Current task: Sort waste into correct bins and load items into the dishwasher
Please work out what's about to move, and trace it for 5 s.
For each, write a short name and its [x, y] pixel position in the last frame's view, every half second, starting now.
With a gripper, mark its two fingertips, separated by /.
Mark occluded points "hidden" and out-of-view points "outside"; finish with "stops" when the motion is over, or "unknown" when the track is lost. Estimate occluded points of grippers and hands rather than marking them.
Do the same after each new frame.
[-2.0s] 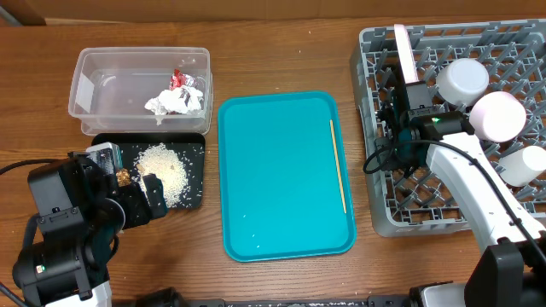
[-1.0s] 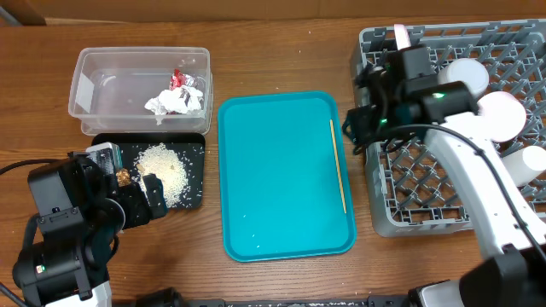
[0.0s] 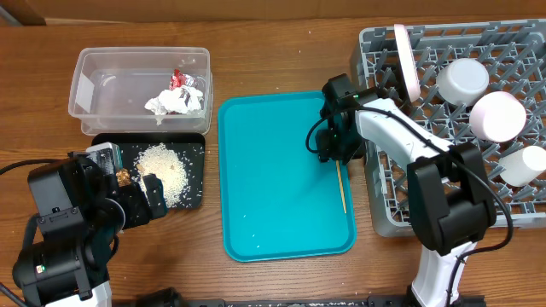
wooden chopstick: [338, 166] [333, 168] [333, 168] [332, 171] [339, 170] [360, 158] [381, 146] [385, 151] [386, 159] stops
robot's right gripper: [322, 159]/[340, 158] [324, 163]/[334, 162] [329, 166]/[335, 165] [332, 168]/[333, 168] [333, 164]/[333, 164] [375, 132]/[376, 132] [392, 137]/[392, 137] [386, 143]/[392, 142] [382, 143]/[396, 140] [359, 141]/[383, 139] [378, 133]/[422, 133]

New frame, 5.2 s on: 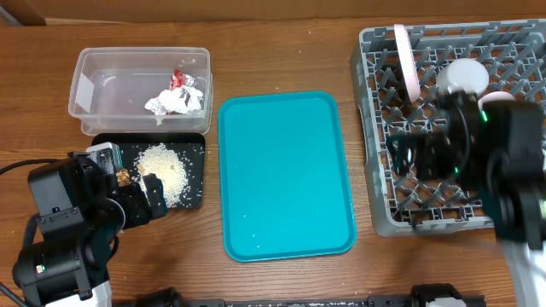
robot's left gripper: [112, 198]/[161, 184] [112, 198]/[161, 184] [112, 198]/[161, 184] [112, 198]/[161, 184] [112, 198]/[161, 184] [112, 198]/[161, 184] [112, 198]/[161, 184] [112, 198]/[161, 184] [112, 198]/[161, 184] [131, 184]/[183, 182] [149, 171]/[196, 172]
robot's right gripper: [388, 144]/[436, 140] [392, 188]/[440, 183] [394, 174]/[442, 167] [388, 167]/[435, 157] [385, 179]/[431, 167] [397, 170]/[444, 165] [395, 173]/[441, 170] stops

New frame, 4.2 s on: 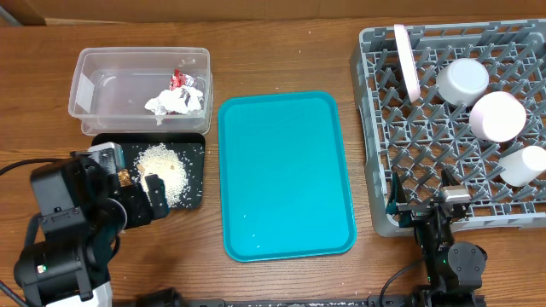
robot's left gripper: [114, 197]/[163, 184] [139, 172]/[190, 173] [152, 172]/[199, 174] [146, 176]/[193, 176] [151, 181]/[197, 181] stops

